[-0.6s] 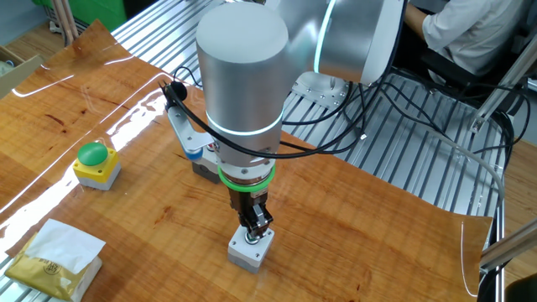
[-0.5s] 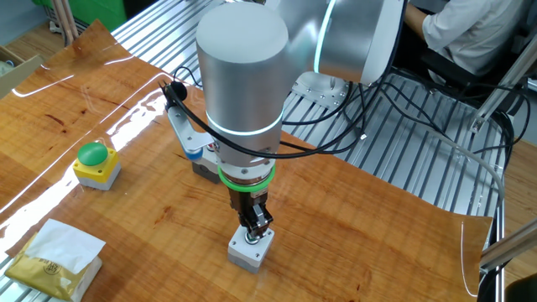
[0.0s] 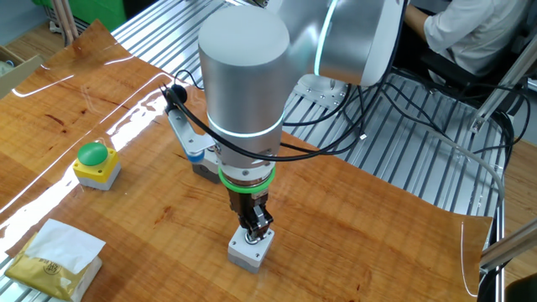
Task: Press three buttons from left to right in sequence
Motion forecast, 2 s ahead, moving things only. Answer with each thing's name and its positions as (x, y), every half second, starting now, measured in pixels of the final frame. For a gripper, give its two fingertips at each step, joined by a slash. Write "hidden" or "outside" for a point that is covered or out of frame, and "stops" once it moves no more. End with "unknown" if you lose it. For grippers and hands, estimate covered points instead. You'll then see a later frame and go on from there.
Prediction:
gripper: (254, 235)/(245, 220) (253, 232)/(248, 224) (255, 225)/(245, 209) (234, 194)/(231, 191) (215, 170)/(215, 170)

